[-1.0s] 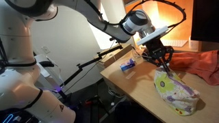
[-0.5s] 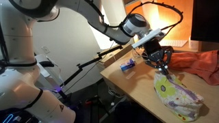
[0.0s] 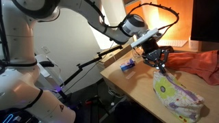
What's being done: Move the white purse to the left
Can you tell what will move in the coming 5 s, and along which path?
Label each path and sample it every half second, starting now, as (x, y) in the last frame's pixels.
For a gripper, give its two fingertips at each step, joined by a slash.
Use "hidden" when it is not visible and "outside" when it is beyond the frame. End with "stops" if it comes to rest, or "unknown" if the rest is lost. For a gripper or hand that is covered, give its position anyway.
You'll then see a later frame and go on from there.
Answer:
white floral purse: (178, 98) (174, 94) (171, 89) (169, 84) (168, 80) (167, 80) (167, 80) (166, 79) (165, 78) (163, 77) (163, 77)
gripper: (165, 73)/(164, 73) (161, 69)/(160, 69) (160, 65)/(160, 65) (161, 60)/(161, 61) (166, 59)/(166, 59) (165, 59)/(165, 60) (162, 60)/(162, 60) (160, 59)/(160, 59) (154, 57)/(154, 57) (150, 58)/(150, 58) (147, 57)/(149, 57)

